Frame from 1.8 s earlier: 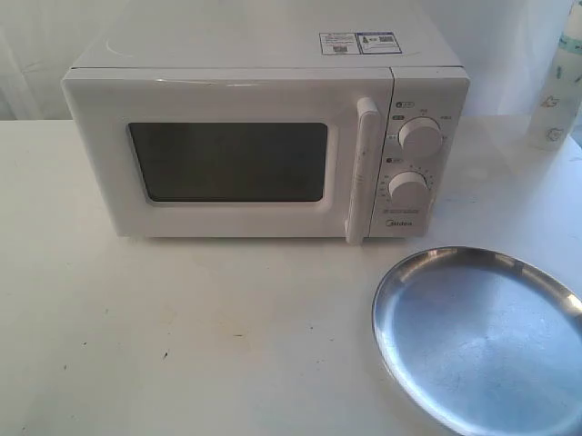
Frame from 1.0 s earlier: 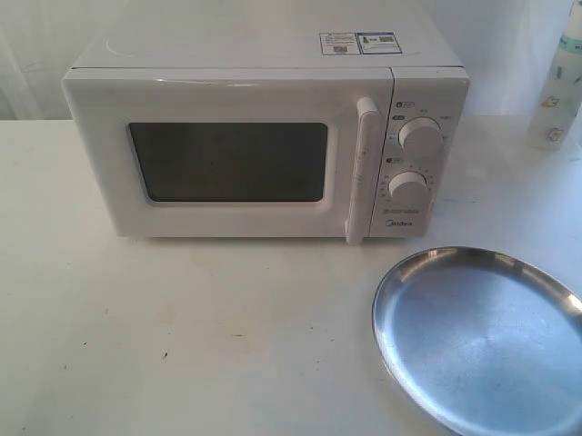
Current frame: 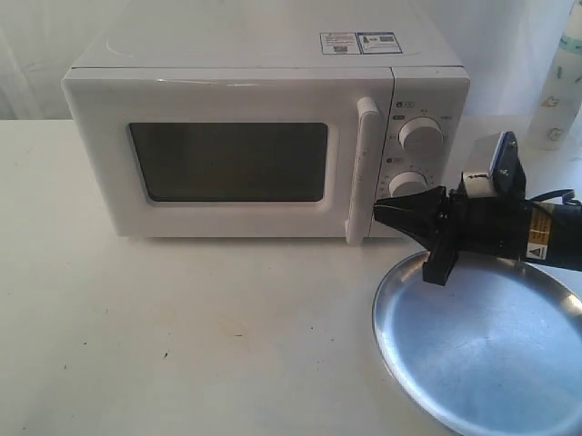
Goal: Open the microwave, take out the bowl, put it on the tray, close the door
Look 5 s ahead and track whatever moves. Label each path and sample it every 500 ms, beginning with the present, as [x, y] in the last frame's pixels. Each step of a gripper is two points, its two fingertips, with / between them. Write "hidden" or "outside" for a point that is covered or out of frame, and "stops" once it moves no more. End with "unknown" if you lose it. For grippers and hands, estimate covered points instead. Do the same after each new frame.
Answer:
black robot gripper: [374, 213]/[376, 204] [368, 206]/[393, 174] [332, 198]/[370, 169] [325, 196]/[350, 170] [341, 183]/[358, 162] [363, 168]/[373, 153] [336, 182]/[356, 146] [348, 156]/[379, 124] [352, 148]/[376, 128] [355, 144]/[375, 131] [334, 154]/[344, 144]

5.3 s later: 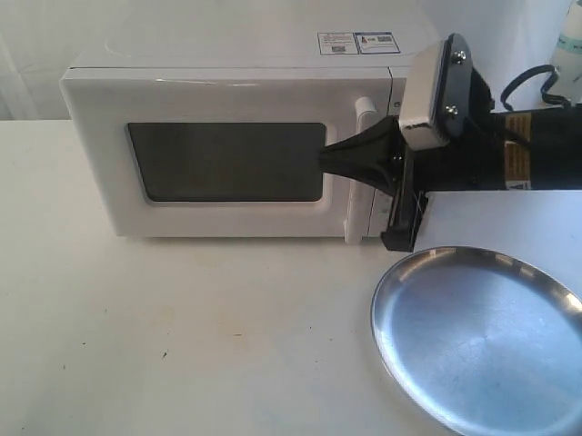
white microwave door: [231, 152] [230, 152] [228, 152] [231, 152] [231, 152] [231, 152] [231, 152] [231, 152] [229, 161] [227, 173] [227, 178]
black robot gripper: [319, 163]/[321, 154] [360, 169]/[380, 147] [348, 198]/[367, 176] [330, 142]/[349, 120] [347, 142]/[369, 118] [350, 147]/[383, 121] [346, 144]/[376, 122] [338, 143]/[368, 123] [324, 165]/[346, 147] [312, 187]/[324, 171] [320, 219]/[332, 200]

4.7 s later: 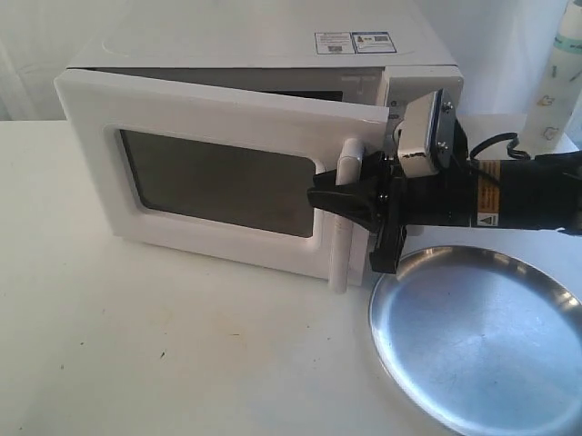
white microwave door: [226, 177] [227, 178] [228, 179] [231, 163] [216, 209] [55, 262] stops
beige bowl: hidden hidden hidden hidden [236, 152] [236, 152] [236, 152] [236, 148] [234, 127] [279, 203] [466, 241]
black robot gripper: [307, 196]/[315, 181] [329, 235]/[343, 213] [350, 273]/[371, 244] [432, 104]/[443, 98] [296, 145]/[301, 135] [274, 109]/[279, 91] [226, 153]/[242, 135] [212, 164]/[228, 147] [214, 143]/[226, 129] [253, 218]/[264, 204] [446, 268]/[454, 253]

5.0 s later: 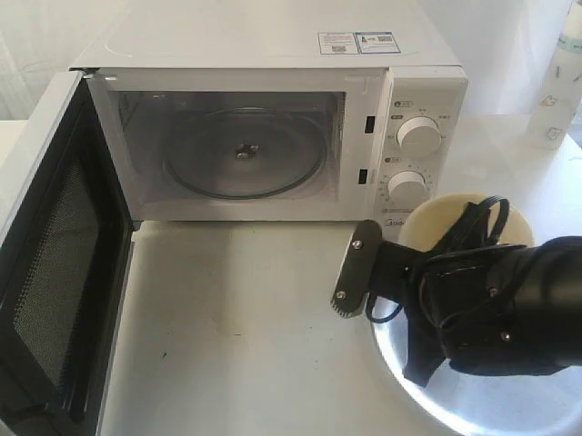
white microwave door: [55, 262] [55, 262] [55, 262] [55, 262] [100, 264] [185, 238] [226, 162] [231, 152] stops
beige bowl: [466, 241] [475, 238] [473, 254] [472, 263] [472, 263] hidden [472, 263] stops
black robot gripper: [446, 268]/[454, 253] [459, 263]/[467, 249] [307, 207]/[333, 188] [216, 173]/[253, 151] outside [56, 150]/[77, 140] [139, 150]/[158, 137] [223, 65]/[238, 50] [307, 96]/[318, 82] [391, 127]/[398, 114] [441, 145]/[446, 133]

